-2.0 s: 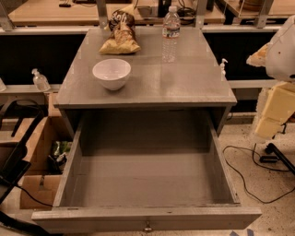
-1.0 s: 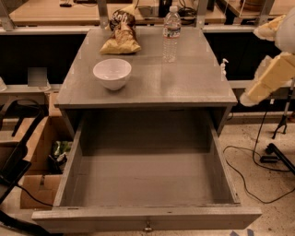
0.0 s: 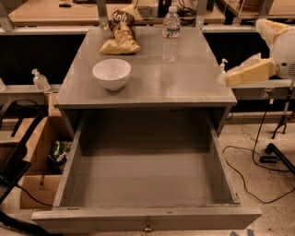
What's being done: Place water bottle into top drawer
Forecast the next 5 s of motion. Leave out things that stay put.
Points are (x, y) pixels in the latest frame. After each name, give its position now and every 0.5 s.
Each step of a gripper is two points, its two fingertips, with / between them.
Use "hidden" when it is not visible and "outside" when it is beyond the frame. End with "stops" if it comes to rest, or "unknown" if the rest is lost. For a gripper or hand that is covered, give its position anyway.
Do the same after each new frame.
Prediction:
robot gripper: (219, 81)/(259, 22) (214, 71)/(258, 13) (206, 58)/(250, 12) (194, 42)/(237, 15) (185, 32)/(226, 14) (176, 28)/(216, 12) (173, 28)/(214, 12) (162, 28)/(201, 13) (157, 28)/(189, 15) (156, 27)/(177, 18) (159, 27)/(166, 21)

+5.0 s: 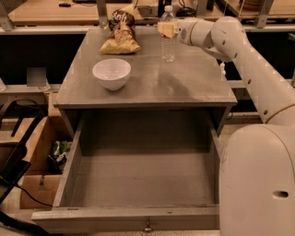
clear plastic water bottle: (168, 35) (169, 32) (174, 22) (178, 32) (182, 43) (196, 78) (200, 82) (176, 107) (158, 133) (150, 145) (147, 151)
robot gripper: (159, 27)/(166, 21) (160, 23)/(168, 18) (164, 13)/(172, 7) (167, 24)/(179, 15) (170, 36)/(185, 22) (184, 75)/(199, 58) (188, 78)/(203, 62) (165, 105)/(177, 89) (147, 133)/(156, 117) (140, 145)/(147, 129) (137, 150)/(146, 136)

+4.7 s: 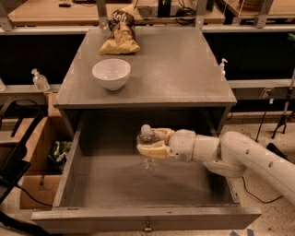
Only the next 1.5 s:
robot gripper: (138, 148)/(146, 133) (137, 152)/(146, 137) (137, 153)/(146, 139) (137, 152)/(147, 137)

